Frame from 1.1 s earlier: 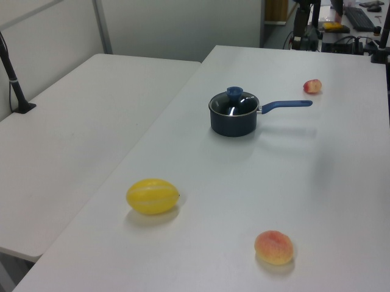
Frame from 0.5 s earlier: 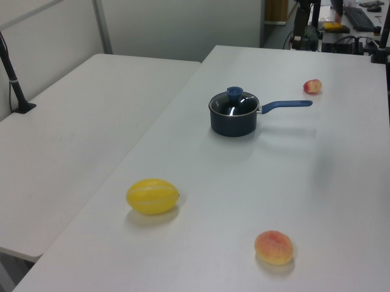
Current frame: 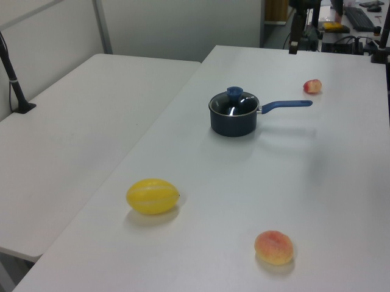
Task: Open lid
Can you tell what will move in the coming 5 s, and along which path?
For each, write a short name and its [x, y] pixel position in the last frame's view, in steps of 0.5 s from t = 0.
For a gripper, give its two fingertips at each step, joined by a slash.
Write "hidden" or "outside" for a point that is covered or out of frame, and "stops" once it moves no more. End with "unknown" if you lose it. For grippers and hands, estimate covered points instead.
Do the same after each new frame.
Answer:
glass lid with blue knob: [234, 102] [234, 102] [234, 102] [234, 102] [234, 102] [234, 102] [234, 102] [233, 101] [235, 92] [248, 81] [271, 74]
gripper: [296, 44]/[292, 53] [271, 52]/[264, 62] [251, 63]/[242, 73] [242, 77]/[232, 88] [239, 80]/[229, 92] [238, 84]/[229, 97] [236, 89]/[229, 99] [235, 89]/[229, 99] [235, 79]/[228, 88] [249, 67]/[242, 76] [268, 60]/[261, 70]

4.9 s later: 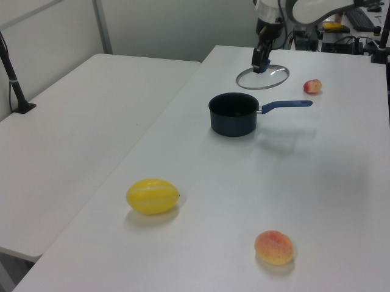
glass lid with blue knob: [263, 75] [298, 69] [336, 70] [350, 87] [342, 109] [326, 121] [318, 132] [314, 136] stops
gripper: [263, 62]/[255, 72] [289, 51]/[284, 60] [330, 57]/[331, 66] [342, 76]/[345, 84] [335, 96]/[338, 105] [324, 107]/[325, 118] [318, 120]/[316, 131] [315, 121]/[313, 134] [314, 112]/[309, 129] [312, 84]/[304, 103] [311, 37]/[298, 50]

